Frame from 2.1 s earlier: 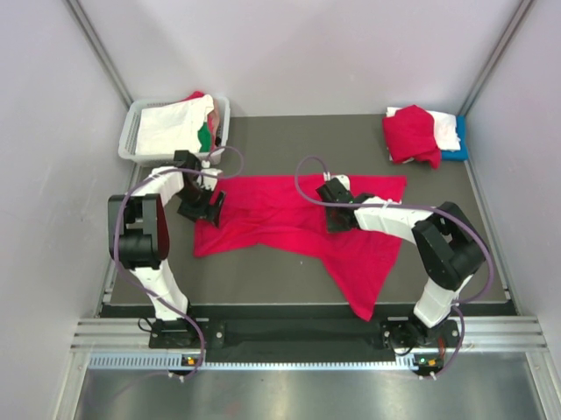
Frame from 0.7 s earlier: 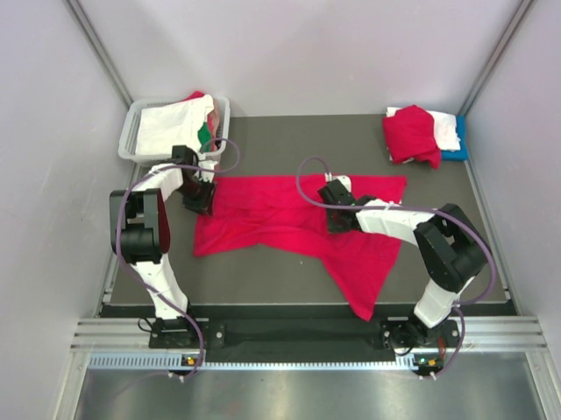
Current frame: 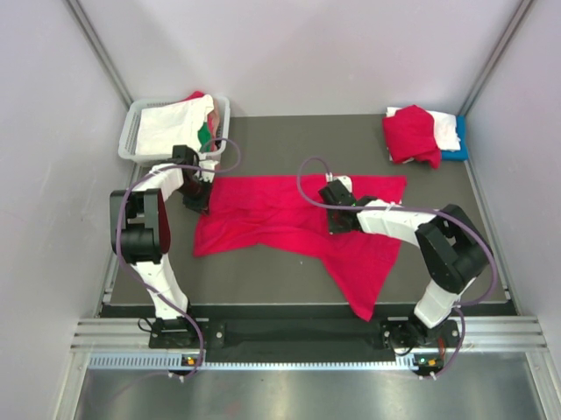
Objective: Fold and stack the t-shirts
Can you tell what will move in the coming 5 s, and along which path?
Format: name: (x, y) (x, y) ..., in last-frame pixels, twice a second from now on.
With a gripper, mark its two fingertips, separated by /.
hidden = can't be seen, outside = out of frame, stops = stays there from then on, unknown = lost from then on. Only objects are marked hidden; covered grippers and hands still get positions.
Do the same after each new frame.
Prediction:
red t-shirt with white tag: (311, 227) (310, 226) (309, 225) (309, 210) (300, 208) (217, 237) (203, 246) (210, 250) (212, 251) stops
robot's left gripper: (207, 214)/(207, 214) (202, 192)/(202, 192) (191, 179)/(191, 179) (147, 132)/(147, 132) (121, 131)/(121, 131) (121, 130)/(121, 130) (142, 143)/(142, 143) (162, 165)/(162, 165) (160, 167)/(160, 167) (162, 171)/(162, 171) (171, 182)/(171, 182)
robot's right gripper: (335, 227)/(336, 227) (346, 206)/(346, 206) (359, 185)/(360, 185) (411, 141)/(411, 141) (536, 129)/(537, 129) (471, 132)/(471, 132) (335, 190)/(366, 184) (281, 240)/(305, 223) (256, 271)/(276, 250) (237, 266)/(255, 246) (237, 270)/(253, 250)

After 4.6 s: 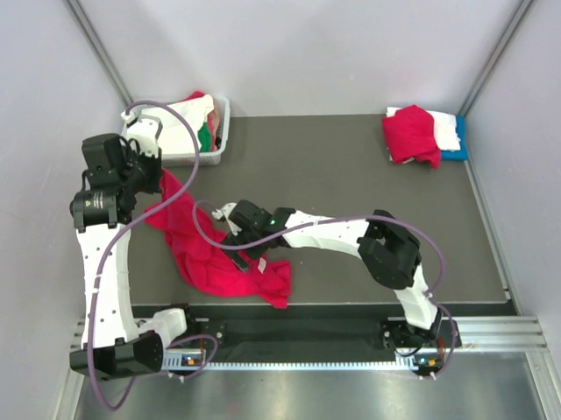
red t-shirt with white tag: (212, 251) (215, 253) (216, 253) (214, 252) (212, 249) (213, 249) (213, 249) (219, 248) (259, 211) (284, 188) (306, 180)
robot's left gripper: (162, 171)/(162, 171) (177, 188)/(177, 188) (196, 186)/(196, 186) (172, 184)/(172, 184) (158, 186)/(158, 186) (160, 189)/(160, 189) (160, 188)/(160, 188) (159, 188)/(159, 188) (167, 160)/(167, 160) (151, 140)/(151, 140) (124, 122)/(124, 122)
robot's right gripper: (238, 268)/(255, 248) (235, 267)/(251, 247) (253, 230)/(275, 214) (247, 247)/(265, 231) (232, 243)/(248, 228) (227, 253)/(240, 241) (229, 255)/(238, 246) (239, 247)/(239, 247) (329, 135)/(329, 135) (381, 122)/(381, 122) (470, 88)/(471, 88)

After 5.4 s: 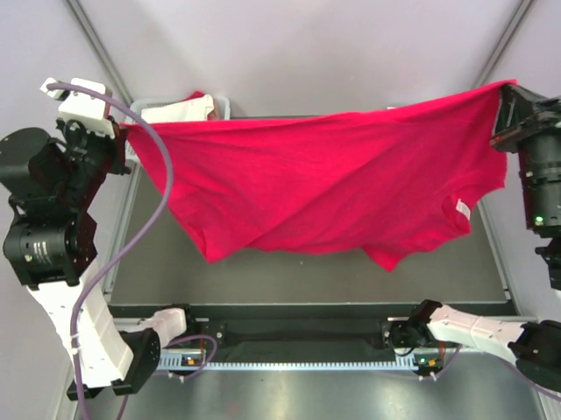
red t-shirt with white tag: (326, 177) (301, 186) (306, 170) (302, 204) (294, 221) (292, 216) (293, 221) (294, 223) (292, 226) (291, 230) (291, 230)
robot's left gripper: (125, 125)/(125, 125) (151, 134)/(151, 134) (113, 124)/(113, 124) (131, 136)/(131, 136) (174, 164)/(174, 164) (178, 166)/(178, 166) (187, 174)/(187, 174) (182, 173)/(182, 173) (184, 189)/(184, 189) stops
robot's right gripper: (505, 81)/(506, 81) (424, 101)/(424, 101) (478, 101)/(479, 101) (471, 100)/(472, 100) (381, 122)/(381, 122) (381, 126)/(381, 126) (373, 137)/(373, 137) (371, 139)/(371, 139) (366, 171)/(366, 171) (364, 190)/(371, 190) (363, 171)/(373, 171)

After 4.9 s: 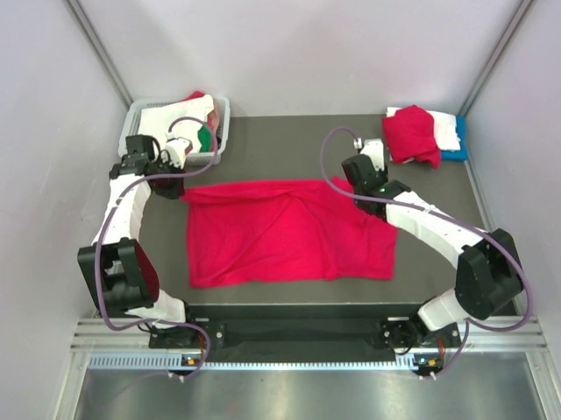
red t-shirt with white tag: (291, 230) (292, 231) (293, 231) (294, 232) (294, 232) (294, 232) (294, 232) (296, 234) (300, 237) stops
robot's left gripper: (184, 193)/(184, 193) (173, 187)/(194, 196) (172, 188)/(197, 198) (171, 189)/(196, 199) (170, 189)/(196, 199) (169, 188)/(194, 198) (170, 191)/(195, 201) (169, 190)/(195, 201) (170, 191)/(195, 202) (173, 190)/(198, 201) (174, 189)/(199, 199)
robot's right gripper: (367, 188)/(379, 187) (354, 190)/(362, 190) (362, 186)/(367, 186) (364, 192)/(369, 192) (369, 200)/(375, 200) (365, 204)/(380, 205) (370, 204)/(371, 205) (382, 203)/(383, 203) (405, 185)/(405, 185) (385, 224)/(385, 224) (366, 219)/(399, 219)

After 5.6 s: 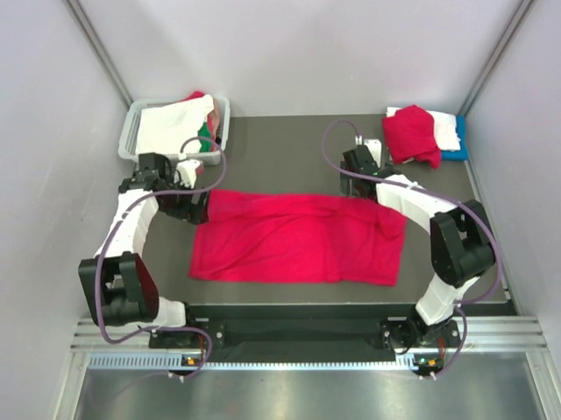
robot's left gripper: (184, 212)/(208, 220) (200, 220)/(220, 226) (206, 211)/(218, 214) (207, 216)/(216, 219) (210, 217)/(210, 217) (203, 217)/(203, 217) (196, 217)/(196, 217) stops
robot's right gripper: (350, 190)/(380, 191) (351, 195)/(376, 196) (352, 200)/(377, 201) (352, 200)/(377, 201) (352, 200)/(378, 200) (353, 199)/(378, 200) (352, 202)/(377, 202) (347, 187)/(372, 188) (348, 197)/(369, 197) (360, 199)/(364, 199) (363, 198)/(365, 198)

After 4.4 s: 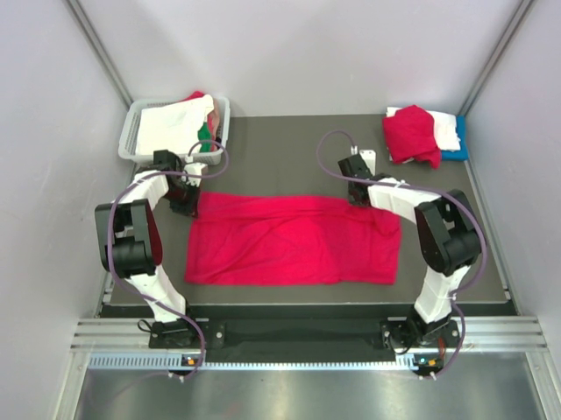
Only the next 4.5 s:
robot's left gripper: (197, 217)/(197, 217) (198, 218)/(198, 218) (200, 220)/(200, 220) (199, 219)/(199, 219) (197, 200)/(197, 200) (196, 200)/(196, 200) (186, 209)/(202, 214) (208, 231)/(221, 237) (208, 199)/(221, 205) (210, 213)/(222, 218)
robot's right gripper: (359, 199)/(363, 199) (363, 198)/(365, 198) (373, 196)/(375, 196) (376, 217)/(377, 217) (358, 255)/(368, 254) (342, 240)/(375, 236) (352, 217)/(384, 217) (350, 212)/(381, 213) (354, 230)/(384, 230) (357, 230)/(388, 231)

